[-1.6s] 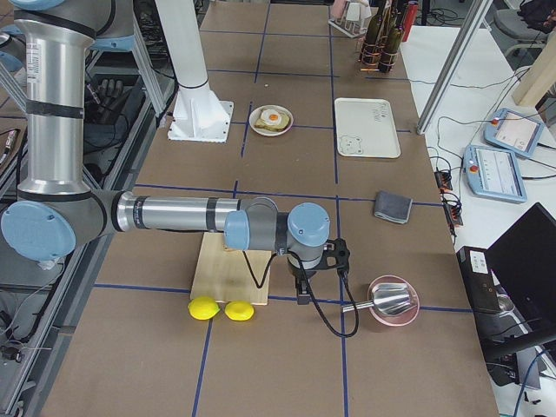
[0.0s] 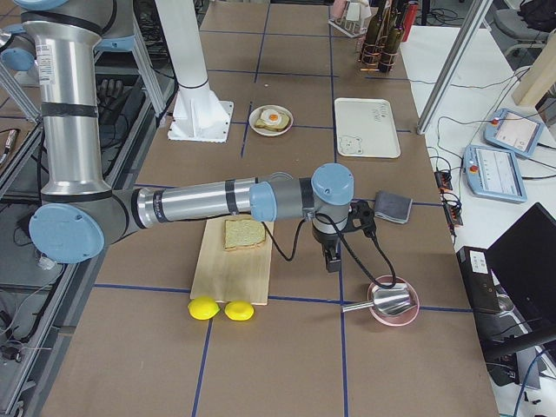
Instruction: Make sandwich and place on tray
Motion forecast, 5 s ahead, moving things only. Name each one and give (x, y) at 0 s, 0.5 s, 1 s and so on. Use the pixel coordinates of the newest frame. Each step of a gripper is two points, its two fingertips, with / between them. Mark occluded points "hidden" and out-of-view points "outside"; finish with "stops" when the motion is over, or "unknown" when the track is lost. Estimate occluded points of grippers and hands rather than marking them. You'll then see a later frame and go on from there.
bread slice: (244, 234) (244, 234) (244, 234) (244, 234) (244, 234) (244, 234) (244, 233) (246, 224) (247, 214) (248, 204) (279, 162)
robot's left gripper: outside outside outside/(324, 2) (324, 9)/(324, 14) (321, 17)/(321, 22) stops
robot's right gripper: (321, 238)/(329, 268) (320, 215)/(323, 243) (303, 218)/(304, 245) (273, 232)/(272, 258) (256, 232)/(254, 257) (248, 233)/(247, 255) (245, 239)/(244, 252) (243, 245)/(243, 247) (241, 236)/(241, 238) (248, 213)/(248, 214) (274, 168)/(274, 169)

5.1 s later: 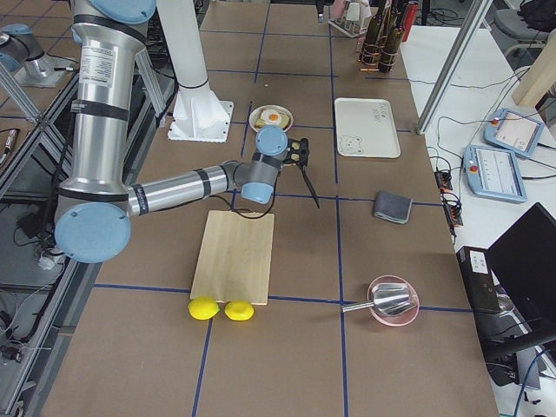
bread slice: (286, 153) (281, 135) (277, 118) stops
robot's left gripper: (319, 18)/(319, 22) (319, 18)/(319, 22) (319, 19)/(319, 23) (319, 19)/(319, 23) (319, 19)/(320, 23) (318, 26)/(319, 29) (310, 48)/(313, 52) (291, 79)/(292, 84) (279, 93)/(280, 98) (273, 101)/(273, 107) (272, 105)/(272, 109)
robot's right gripper: (279, 160)/(279, 161) (282, 132)/(282, 133) (274, 114)/(274, 115) (271, 116)/(271, 117) (270, 119)/(269, 122) (281, 107)/(278, 124) (298, 115)/(295, 132) (307, 132)/(307, 150) (309, 147)/(311, 167) (309, 153)/(310, 173) (309, 153)/(310, 173)

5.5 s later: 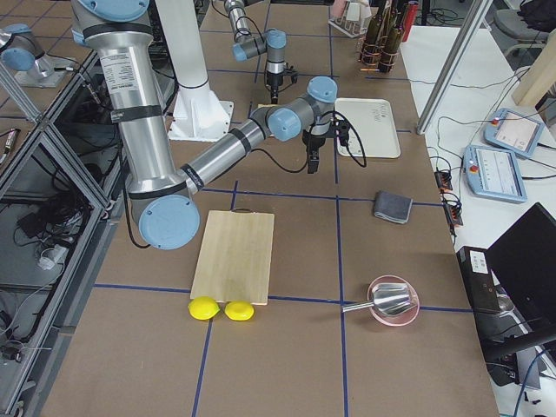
bread slice: (273, 116) (276, 111) (280, 107) (297, 104) (332, 102) (359, 104) (369, 112) (366, 119) stops
white plate with toast and fried egg: (271, 121) (274, 116) (277, 112) (294, 108) (328, 106) (354, 109) (364, 117) (361, 123) stops
robot's left gripper: (272, 108)/(272, 110) (273, 107)/(273, 108) (275, 101)/(275, 101) (285, 96)/(285, 96) (310, 96)/(311, 96) (339, 102)/(340, 102) (344, 112)/(345, 112) (342, 117)/(343, 117) (342, 112)/(347, 112) (327, 92)/(339, 94) (320, 63)/(325, 69)
robot's right gripper: (309, 152)/(310, 172) (309, 152)/(310, 172) (310, 151)/(311, 172) (311, 155)/(312, 176) (310, 164)/(313, 185) (311, 166)/(315, 187) (312, 167)/(315, 188) (312, 167)/(315, 188) (312, 167)/(315, 188) (313, 171)/(315, 192) (314, 191)/(318, 214)

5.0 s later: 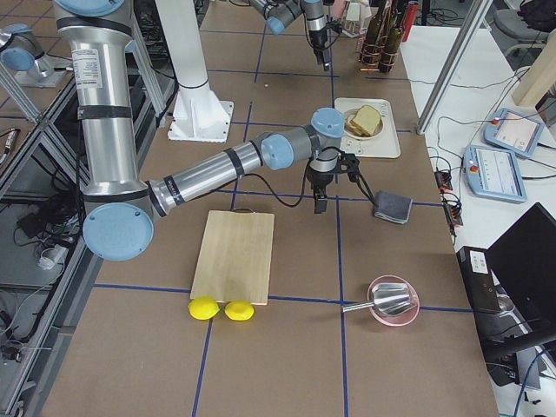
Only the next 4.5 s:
robot's left gripper: (319, 65)/(326, 71) (326, 34)/(327, 44) (328, 3)/(325, 13) outside outside stops
robot's right gripper: (314, 189)/(317, 212) (322, 222)/(328, 247) (323, 236)/(329, 263) (321, 241)/(326, 270) (318, 248)/(319, 278) (316, 252)/(316, 282) (313, 261)/(311, 293) stops

